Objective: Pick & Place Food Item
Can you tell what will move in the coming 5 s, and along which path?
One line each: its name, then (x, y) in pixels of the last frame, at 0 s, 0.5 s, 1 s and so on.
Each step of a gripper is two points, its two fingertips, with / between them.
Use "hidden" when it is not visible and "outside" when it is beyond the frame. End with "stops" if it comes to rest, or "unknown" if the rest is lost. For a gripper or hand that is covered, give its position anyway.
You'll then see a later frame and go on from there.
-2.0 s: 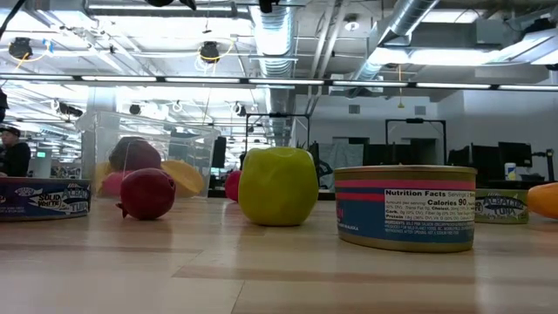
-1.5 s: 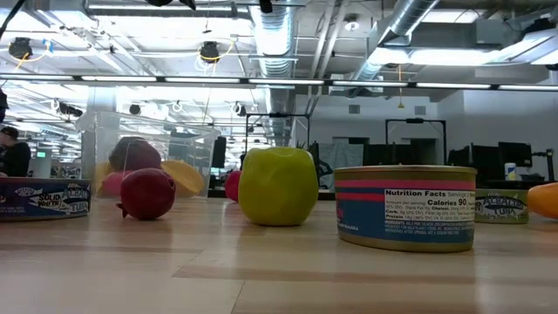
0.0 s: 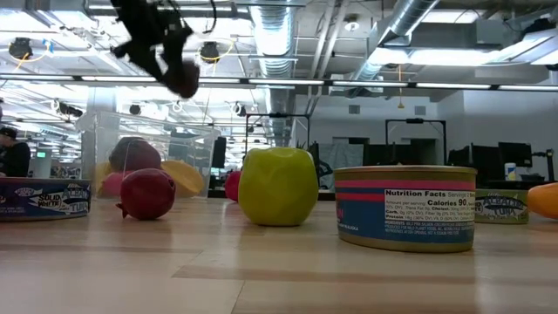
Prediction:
dark purple plum: (182, 78) (176, 146) (176, 160) stops
robot's left gripper: (167, 83)/(183, 81) (152, 128)/(173, 131) (196, 76)/(214, 59) (260, 53)/(270, 25) (280, 133)/(287, 122) (274, 177)/(279, 172) (269, 185)/(272, 182) (285, 50)/(293, 23) outside outside outside
robot's right gripper: outside outside outside (421, 11)/(408, 53) (439, 82)/(429, 117) (432, 81)/(422, 115) (432, 81)/(421, 115) (430, 81)/(420, 115) (421, 76)/(412, 110) outside outside

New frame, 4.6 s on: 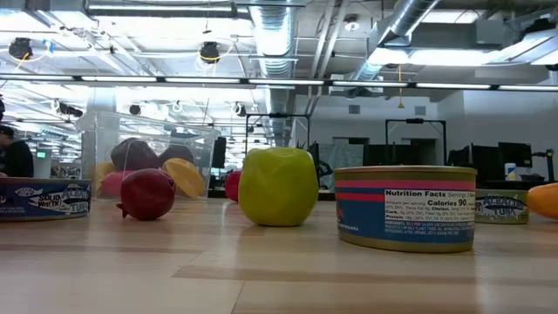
red apple: hidden hidden (186, 57) (179, 71) (168, 94) (158, 117) (151, 134) (145, 151) stops
robot's left gripper: outside outside (191, 34)/(204, 19) (170, 97)/(186, 96) (154, 110)/(172, 112) (147, 116)/(167, 119) (145, 126)/(166, 131) (181, 103)/(204, 93) (247, 108)/(265, 98) (245, 159)/(255, 161) (240, 176)/(248, 182)
robot's right gripper: outside outside (452, 68)/(452, 68) stops

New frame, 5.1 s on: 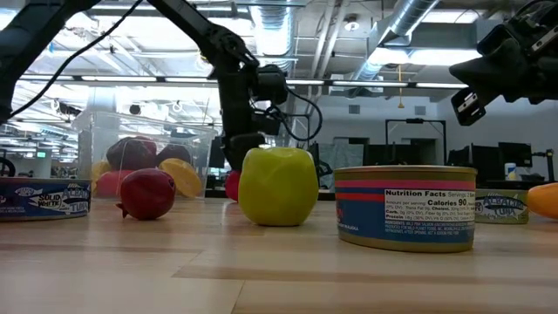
red apple: (240, 187) hidden hidden hidden hidden (114, 72) (107, 110) (112, 124) (106, 134) (100, 143) (99, 146)
robot's left gripper: (239, 178)/(247, 184) (238, 179)/(245, 185) (267, 63)/(281, 39) outside outside (104, 69)/(130, 71) (109, 106)/(134, 111) (103, 119)/(129, 127) (112, 108)/(150, 106) (246, 20)/outside (299, 78)/(306, 25)

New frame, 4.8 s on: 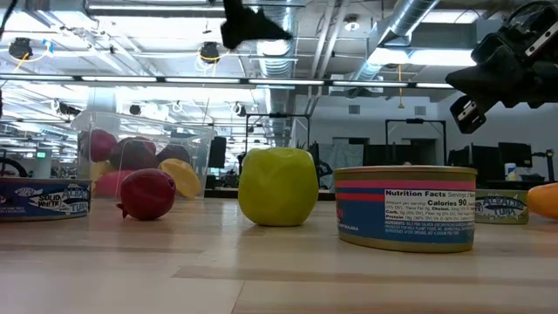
green apple: (278, 187) (278, 187) (273, 186) (284, 145) hidden hidden (184, 13) (143, 71) (125, 103) (122, 107) (114, 141)
robot's left gripper: (292, 39)/outside (311, 150)/(323, 116) (280, 193)/(289, 190) (288, 130)/(307, 101) outside outside (177, 24)/(202, 7) (112, 92)/(146, 92) (109, 106)/(141, 113) (110, 109)/(138, 117) (107, 110)/(139, 117)

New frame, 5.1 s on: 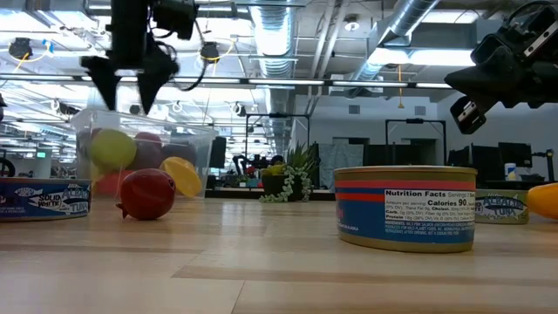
dark red pomegranate: (147, 194) (147, 194) (147, 194) (147, 194) (149, 194) (152, 194) (154, 194) (150, 194) (151, 194) (169, 169) hidden
robot's left gripper: (113, 111)/(145, 115) (189, 69)/(211, 35) (201, 129)/(190, 83) (180, 178)/(158, 169) (156, 210)/(136, 210) (177, 208)/(173, 203) (187, 204)/(187, 202) (185, 205)/(177, 203) (156, 211)/(144, 211) (166, 193)/(164, 186) outside

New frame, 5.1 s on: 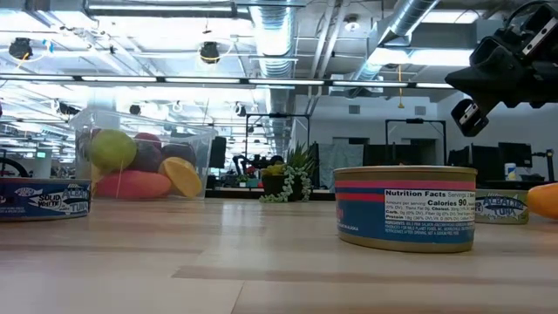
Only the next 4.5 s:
dark red pomegranate: hidden hidden (191, 15) (190, 73) (192, 125) (197, 159) stops
robot's left gripper: outside outside (191, 1)/outside (187, 91)/(203, 85) (183, 122)/(203, 119) (204, 95)/(225, 82) (204, 3)/outside outside outside outside
robot's right gripper: (447, 82)/(447, 82) (447, 82)/(447, 82) (446, 82)/(446, 82) (446, 82)/(446, 82) (446, 81)/(446, 81) (449, 81)/(449, 81) (423, 91)/(424, 95) (496, 106)/(496, 117) (537, 135)/(538, 148) outside

